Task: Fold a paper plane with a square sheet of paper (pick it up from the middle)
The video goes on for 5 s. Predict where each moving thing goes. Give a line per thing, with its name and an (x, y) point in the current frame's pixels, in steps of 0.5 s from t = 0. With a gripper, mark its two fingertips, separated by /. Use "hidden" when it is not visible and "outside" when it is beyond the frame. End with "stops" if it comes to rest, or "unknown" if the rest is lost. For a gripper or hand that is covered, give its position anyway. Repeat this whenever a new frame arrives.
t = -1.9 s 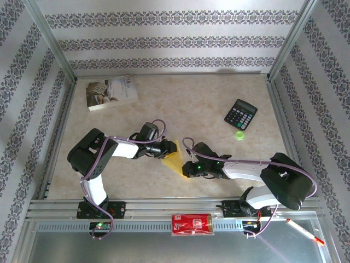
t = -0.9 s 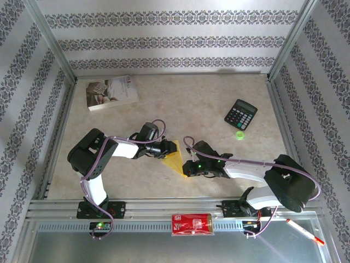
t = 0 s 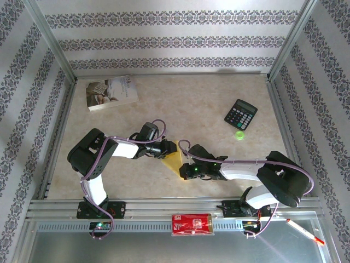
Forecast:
robot's left gripper: (175, 153)/(178, 151) (174, 154)/(178, 152) (174, 154)/(178, 152) (175, 154)/(178, 152) (175, 154)/(178, 152) (175, 154)/(178, 152) (175, 154)/(178, 152) (175, 153)/(178, 152) (174, 153)/(178, 151) (176, 160)/(178, 158) (176, 160)/(177, 159)
robot's right gripper: (180, 174)/(180, 174) (182, 176)/(182, 176) (186, 180)/(186, 180) (179, 172)/(179, 172) (178, 176)/(178, 176) (180, 179)/(180, 179) (182, 173)/(182, 173) (177, 172)/(177, 172) stops

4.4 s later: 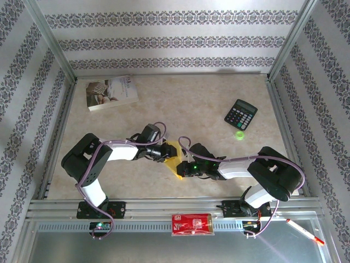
robot's left gripper: (174, 157)/(178, 156) (176, 160)/(177, 160) (174, 155)/(175, 155) (171, 148)/(172, 147) (164, 138)/(166, 136) (172, 149)/(174, 148) (174, 148)/(174, 148) (175, 148)/(175, 148) (176, 149)/(176, 149) (176, 150)/(176, 150) (177, 147)/(179, 146)
robot's right gripper: (177, 172)/(177, 172) (177, 172)/(177, 172) (177, 172)/(177, 172) (177, 172)/(177, 172) (177, 172)/(177, 172) (177, 172)/(177, 172) (179, 172)/(179, 172) (173, 162)/(174, 162) (177, 170)/(177, 170) (180, 178)/(180, 178) (187, 165)/(189, 165)

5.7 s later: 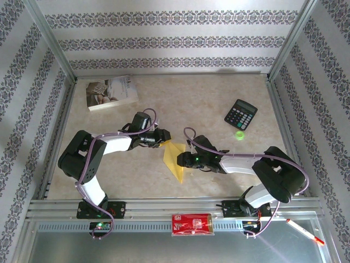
yellow paper sheet: (175, 159) (173, 159) (171, 153) (194, 141) (204, 139) (190, 152) (184, 152) (181, 153) stops
robot's left gripper: (169, 141)/(172, 139) (168, 142)/(171, 139) (166, 141)/(169, 138) (158, 134)/(161, 132) (144, 130)/(148, 127) (141, 129)/(145, 126) (157, 148)/(161, 146) (173, 152)/(176, 151) (172, 152)/(174, 150) (165, 148)/(169, 147) (177, 162)/(177, 162)
robot's right gripper: (178, 161)/(183, 162) (178, 161)/(181, 161) (179, 154)/(179, 154) (208, 136)/(208, 136) (202, 145)/(202, 145) (177, 158)/(178, 157) (179, 156)/(183, 155) (181, 158)/(181, 158) (177, 161)/(178, 161) (187, 157)/(189, 157) (195, 154)/(199, 155)

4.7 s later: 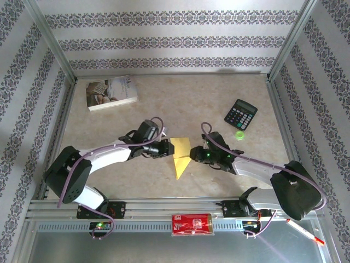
robot's left gripper: (174, 152)/(175, 152) (176, 161)/(176, 161) (175, 160)/(175, 160) (175, 160)/(175, 160) (171, 157)/(176, 158) (171, 164)/(179, 172) (177, 160)/(182, 166) (179, 163)/(179, 163) (176, 161)/(176, 161) (179, 162)/(179, 162) (178, 164)/(178, 164)
robot's right gripper: (191, 154)/(193, 155) (194, 154)/(199, 156) (188, 154)/(194, 157) (186, 152)/(187, 152) (185, 156)/(185, 156) (186, 153)/(186, 153) (185, 154)/(185, 154) (185, 153)/(185, 154) (190, 146)/(194, 151) (187, 146)/(193, 152) (184, 148)/(189, 153)

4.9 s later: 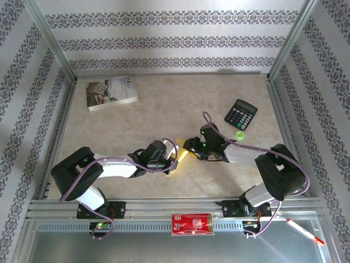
robot's left gripper: (178, 163)/(178, 163) (178, 164)/(178, 164) (175, 163)/(181, 169) (176, 158)/(182, 167) (177, 160)/(180, 163) (179, 162)/(182, 166) (181, 165)/(182, 165) (180, 163)/(180, 163) (181, 160)/(181, 160) (181, 157)/(181, 157) (181, 155)/(181, 155)
robot's right gripper: (184, 148)/(190, 153) (185, 148)/(188, 151) (187, 150)/(187, 150) (187, 151)/(187, 151) (187, 151)/(187, 151) (187, 151)/(187, 151) (187, 151)/(187, 151) (190, 146)/(192, 149) (193, 141)/(196, 145) (188, 144)/(191, 146) (185, 146)/(188, 147)

